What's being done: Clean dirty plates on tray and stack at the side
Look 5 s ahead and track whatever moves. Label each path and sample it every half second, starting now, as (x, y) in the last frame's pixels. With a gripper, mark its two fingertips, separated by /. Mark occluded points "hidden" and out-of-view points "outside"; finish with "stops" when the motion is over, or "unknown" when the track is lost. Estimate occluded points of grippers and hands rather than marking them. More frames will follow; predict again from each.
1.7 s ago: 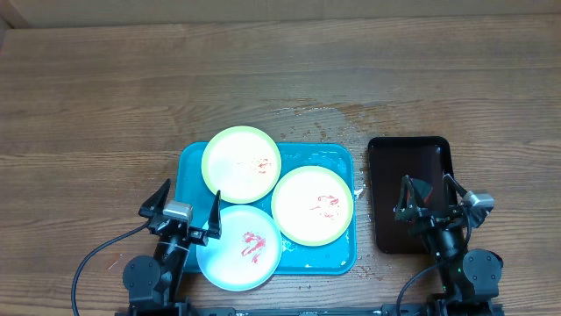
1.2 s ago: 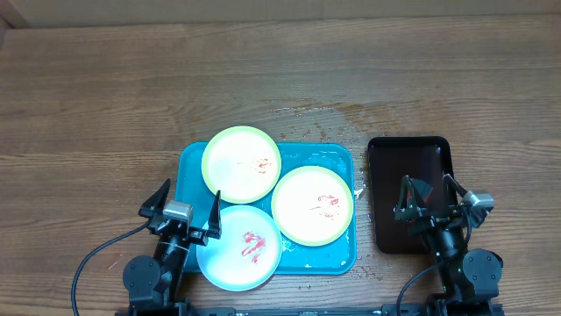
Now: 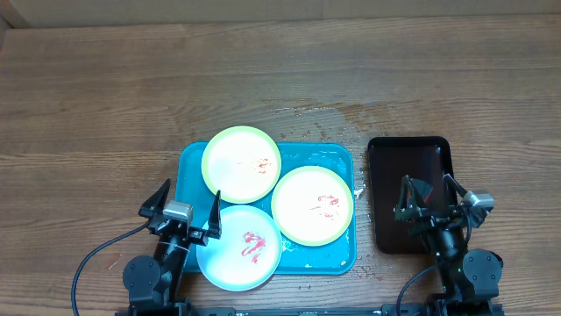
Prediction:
robot's left gripper: (171, 181)/(217, 192) (171, 181)/(217, 192) (171, 181)/(217, 192) (171, 181)/(217, 192) (200, 187)/(239, 206) (225, 169)/(261, 180) (258, 148)/(299, 165) (259, 162)/(293, 172) stops
robot's right gripper: (404, 178)/(443, 176) (401, 179)/(440, 176) (382, 189)/(417, 179) (366, 191)/(400, 204) (367, 198)/(404, 215) (374, 170)/(412, 183) (408, 182)/(450, 206) (407, 185)/(443, 211) (398, 180)/(432, 204) (417, 177)/(443, 198) (411, 179)/(428, 190)

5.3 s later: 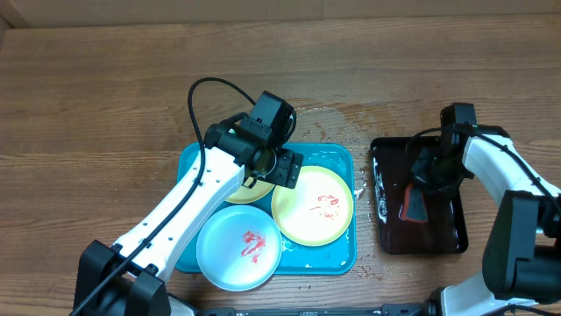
red and dark green sponge: (415, 202) (415, 181) (415, 183) (415, 183) (415, 183) (412, 182) (413, 183) (413, 183) (412, 183) (411, 183) (411, 188)
robot's right gripper: (418, 185)/(418, 186) (416, 162)/(418, 163) (395, 155)/(431, 174) (399, 189)/(437, 211) (396, 193)/(426, 210) (409, 199)/(410, 200) (392, 192)/(429, 213) (402, 170)/(428, 183) (404, 179)/(423, 189) (412, 183)/(413, 183) (414, 191)/(414, 191)

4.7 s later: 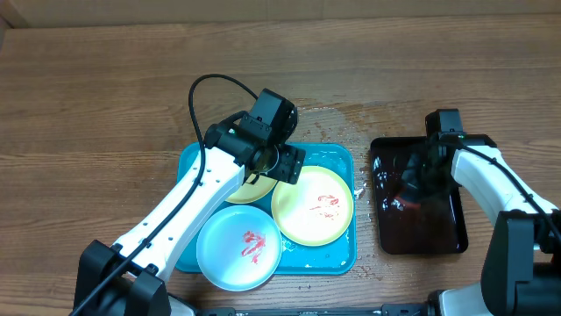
red and dark green sponge: (412, 186) (410, 189) (407, 193) (406, 193) (406, 194) (406, 195) (405, 193) (407, 194) (409, 190) (411, 183) (360, 178)
robot's left gripper: (264, 159)/(297, 168) (262, 165)/(293, 174) (261, 209)/(284, 215) (269, 202)/(286, 207) (270, 208)/(275, 209) (265, 203)/(285, 207) (277, 206)/(277, 206) stops
robot's right gripper: (413, 190)/(413, 190) (411, 188)/(411, 188) (408, 192)/(408, 192) (408, 193)/(408, 193) (408, 193)/(408, 193) (408, 196)/(408, 196) (407, 190)/(407, 190) (411, 187)/(411, 187) (410, 198)/(410, 198) (431, 192)/(431, 192) (363, 177)/(363, 177)

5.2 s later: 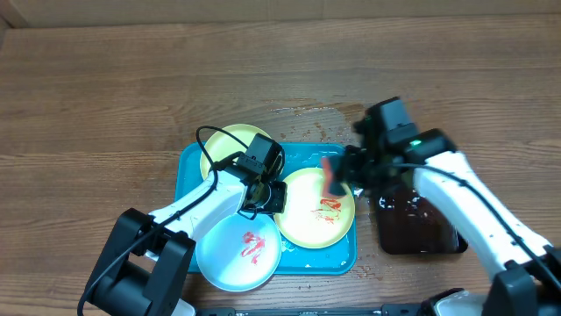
red and dark green sponge: (334, 176) (319, 211) (318, 210) (316, 208) (312, 212) (336, 215) (328, 197) (313, 207) (310, 200) (333, 205) (335, 213)
robot's right gripper: (333, 179)/(333, 179) (327, 213)/(327, 213) (350, 213)/(350, 213) (321, 205)/(321, 205) (311, 216)/(311, 216) (345, 216)/(345, 216) (328, 194)/(328, 194) (307, 211)/(307, 211) (302, 202)/(302, 202) (344, 203)/(344, 203) (335, 220)/(335, 220)

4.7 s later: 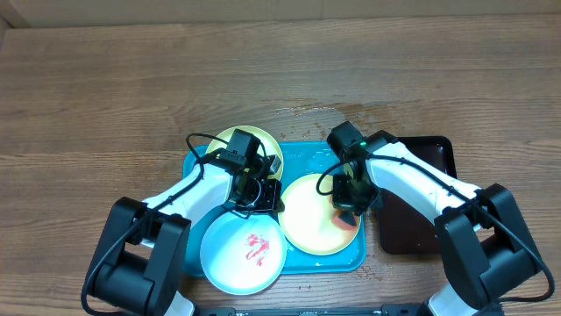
yellow-green plate: (319, 214) (319, 213) (319, 212) (320, 212) (320, 210) (320, 209) (320, 209) (320, 209) (320, 208) (327, 199) (349, 178)
red and dark green sponge: (346, 213) (327, 212) (308, 211) (331, 213) (344, 205) (344, 192) (376, 190) (409, 193) (406, 200) stops
robot's left gripper: (282, 209)/(282, 209) (282, 209)/(282, 209) (282, 209)/(282, 209) (282, 209)/(282, 209) (282, 209)/(282, 209) (282, 209)/(282, 209) (282, 209)/(282, 209) (282, 210)/(282, 210) (282, 210)/(282, 210) (286, 199)/(286, 199) (305, 175)/(305, 175)
robot's right gripper: (350, 211)/(350, 211) (316, 223)/(316, 223) (302, 209)/(302, 209) (342, 212)/(342, 212) (353, 207)/(353, 207) (337, 187)/(337, 187) (398, 167)/(398, 167) (414, 192)/(416, 192) (393, 186)/(433, 202) (398, 132)/(444, 150) (409, 90)/(460, 107)

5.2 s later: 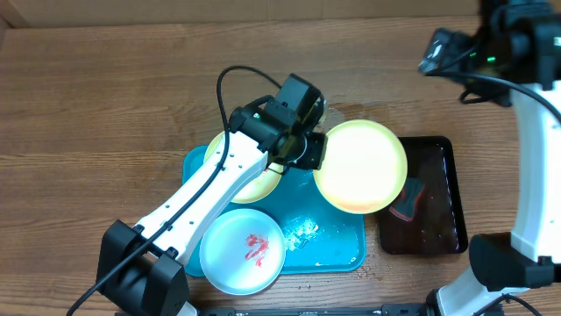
yellow-green plate: (360, 167) (366, 178) (368, 181) (368, 169) (383, 144) (394, 132) (402, 133) (404, 138) (403, 148) (399, 142) (393, 123)
robot's left gripper: (317, 157)/(317, 157) (326, 172)/(326, 172) (329, 159)/(329, 159) (335, 154)/(335, 154) (357, 132)/(357, 132) (391, 115)/(391, 115) (387, 118)/(387, 118) (392, 122)/(392, 122) (394, 134)/(394, 134) (385, 135)/(385, 135) (367, 110)/(367, 110)
robot's right gripper: (430, 62)/(483, 84) (444, 50)/(497, 74) (446, 47)/(499, 71) (520, 32)/outside (521, 31)/outside (520, 32)/outside (519, 35)/outside (518, 36)/outside (516, 36)/outside stops

